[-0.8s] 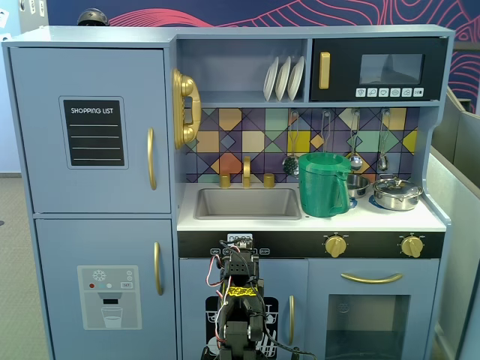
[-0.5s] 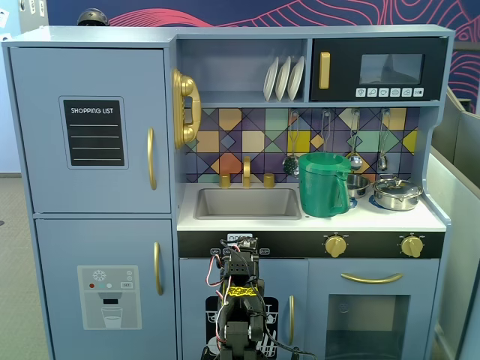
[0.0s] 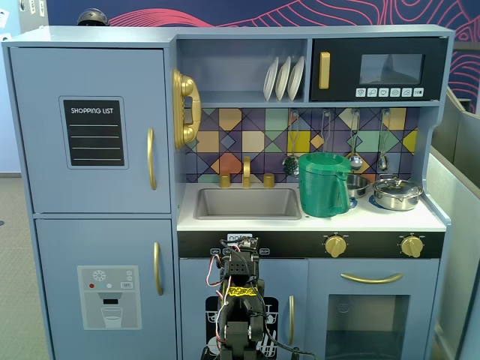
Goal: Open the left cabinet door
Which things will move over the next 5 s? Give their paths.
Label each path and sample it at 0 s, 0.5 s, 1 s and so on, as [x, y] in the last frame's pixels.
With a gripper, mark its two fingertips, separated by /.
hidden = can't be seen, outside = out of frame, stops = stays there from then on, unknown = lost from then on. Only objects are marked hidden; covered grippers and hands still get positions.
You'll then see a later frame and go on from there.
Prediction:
blue cabinet door with shopping list: [93, 130] [93, 130] [93, 130] [93, 130] [93, 130] [93, 130] [93, 130] [91, 133] [85, 137] stops
gripper: [250, 321]/[249, 321] [250, 276]/[247, 276] [213, 197]/[208, 199] [170, 173]/[164, 178] [163, 168]/[156, 170] [162, 177]/[153, 179] [155, 172]/[147, 174] [134, 177]/[127, 182] [134, 178]/[128, 183] [181, 177]/[175, 180] [168, 186]/[164, 188]

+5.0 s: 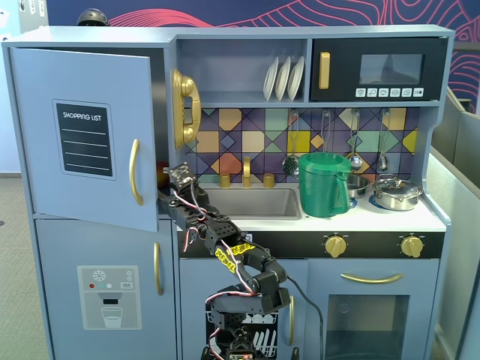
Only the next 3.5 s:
blue cabinet door with shopping list: [87, 137] [69, 145] [59, 148] [51, 150] stops
gripper: [168, 186]/[164, 188] [119, 189]/[115, 193] [96, 199]/[92, 204] [101, 192]/[97, 197] [224, 221]/[219, 222] [247, 306]/[242, 305] [251, 320]/[248, 319] [252, 321]/[251, 321]

